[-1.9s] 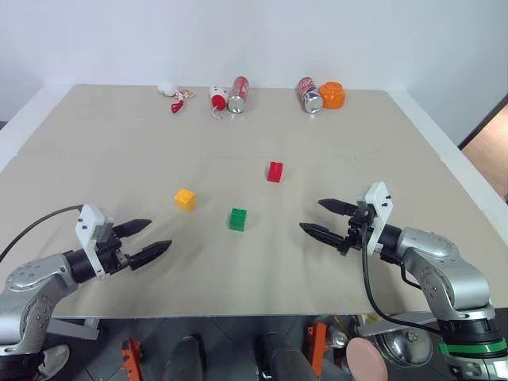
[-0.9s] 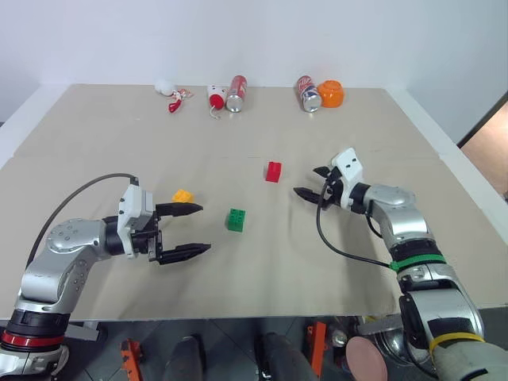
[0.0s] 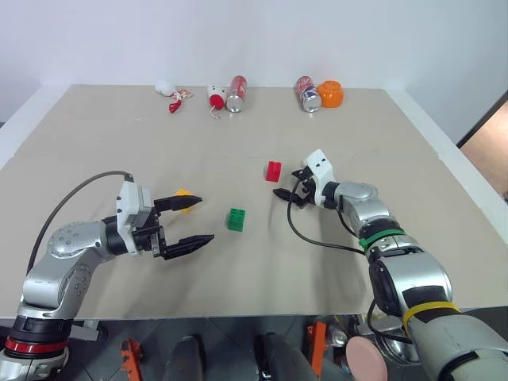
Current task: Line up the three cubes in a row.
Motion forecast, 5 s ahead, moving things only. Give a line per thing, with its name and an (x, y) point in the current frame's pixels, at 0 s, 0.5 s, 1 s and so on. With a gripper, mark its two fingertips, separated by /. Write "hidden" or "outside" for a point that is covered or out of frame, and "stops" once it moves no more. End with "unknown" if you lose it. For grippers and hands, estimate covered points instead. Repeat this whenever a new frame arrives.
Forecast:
red cube: (274, 171) (274, 171) (274, 171) (274, 171) (274, 171) (270, 169) (274, 167) (280, 188) (286, 224) (281, 233) (287, 233)
left gripper: (202, 199)/(214, 236) (204, 197)/(216, 233) (204, 198)/(217, 233) (205, 198)/(218, 233) (206, 198)/(219, 233) (205, 197)/(219, 232) (204, 196)/(218, 231) (199, 206)/(208, 244) (190, 224)/(190, 266) (195, 225)/(195, 267) (197, 226)/(197, 268)
right gripper: (291, 173)/(272, 190) (289, 166)/(269, 183) (285, 166)/(265, 182) (281, 167)/(263, 183) (280, 167)/(264, 182) (278, 170)/(269, 179) (282, 169)/(273, 178) (287, 187)/(280, 199) (293, 218)/(289, 235) (289, 226)/(286, 243) (294, 227)/(291, 244)

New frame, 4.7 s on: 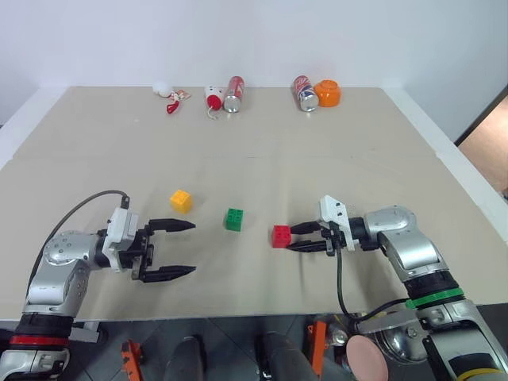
red cube: (281, 237) (291, 231) stops
left gripper: (196, 225)/(196, 268) (197, 226)/(198, 268) (197, 226)/(199, 267) (197, 226)/(201, 265) (202, 221)/(216, 252) (214, 210)/(226, 239) (221, 208)/(233, 235) (225, 207)/(236, 232) (230, 215)/(234, 223) (232, 217)/(235, 224) (229, 211)/(238, 233)
right gripper: (289, 230)/(286, 247) (298, 225)/(294, 242) (301, 224)/(299, 243) (315, 218)/(318, 249) (311, 155)/(310, 191) (298, 180)/(299, 215) (298, 182)/(298, 216) (298, 181)/(298, 215) (298, 179)/(298, 215) stops

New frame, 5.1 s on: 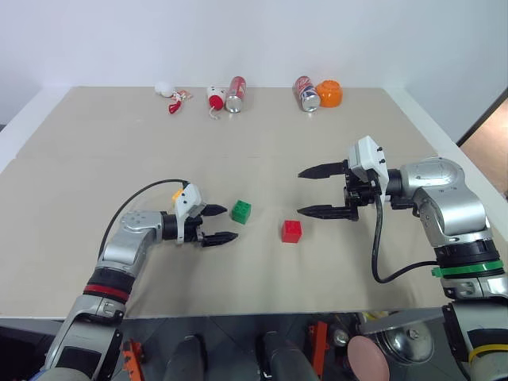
green cube: (240, 212) (240, 212) (240, 212) (240, 212) (240, 212) (241, 211) (243, 209) (242, 208) (237, 205) (239, 213) (248, 227)
left gripper: (228, 210)/(238, 235) (235, 204)/(247, 229) (242, 198)/(255, 223) (237, 202)/(251, 226) (232, 206)/(250, 228) (231, 208)/(253, 226) (232, 205)/(256, 219) (232, 204)/(254, 216) (231, 205)/(244, 213) (232, 210)/(245, 223) (242, 221)/(252, 237)
right gripper: (298, 175)/(297, 210) (298, 175)/(297, 210) (298, 175)/(297, 210) (298, 175)/(297, 210) (298, 175)/(297, 210) (298, 175)/(297, 210) (301, 177)/(300, 211) (314, 184)/(313, 216) (314, 185)/(312, 217) (315, 188)/(315, 220) (322, 195)/(321, 228)

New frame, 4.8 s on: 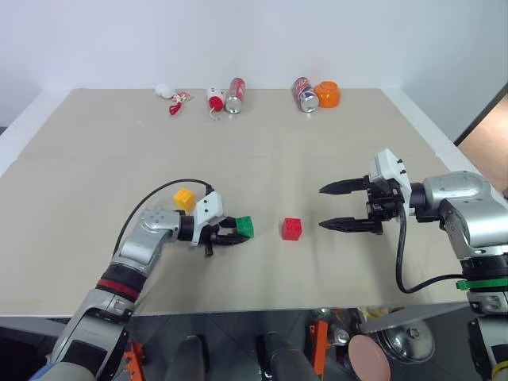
green cube: (245, 227) (251, 227) stops
left gripper: (238, 221)/(250, 237) (246, 220)/(255, 237) (248, 220)/(257, 238) (254, 219)/(259, 243) (252, 214)/(256, 243) (232, 212)/(234, 243) (184, 175)/(203, 198) (153, 186)/(174, 206) (167, 201)/(187, 219) (171, 199)/(193, 215) (173, 200)/(191, 211)
right gripper: (319, 190)/(318, 224) (327, 200)/(326, 234) (331, 205)/(330, 237) (330, 202)/(329, 234) (330, 201)/(329, 233) (324, 193)/(323, 226) (313, 185)/(311, 217) (305, 182)/(303, 214) (302, 183)/(299, 216) (297, 172)/(293, 206) (296, 170)/(291, 204)

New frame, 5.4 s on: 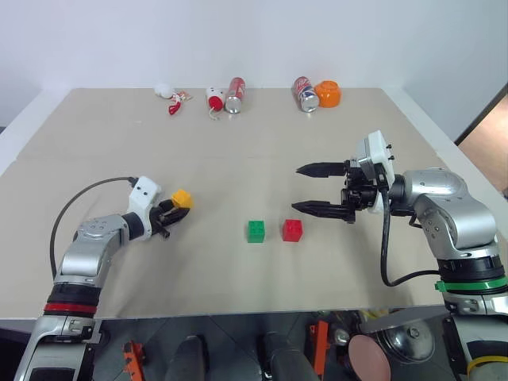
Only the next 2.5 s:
yellow cube: (182, 200) (201, 213) (216, 227) (218, 229) stops
left gripper: (175, 202)/(190, 209) (196, 211)/(205, 224) (211, 222)/(219, 238) (212, 223)/(220, 240) (212, 219)/(215, 245) (173, 201)/(182, 222)
right gripper: (296, 171)/(291, 205) (299, 184)/(298, 219) (306, 192)/(306, 228) (308, 188)/(307, 226) (308, 186)/(306, 223) (312, 176)/(306, 210)

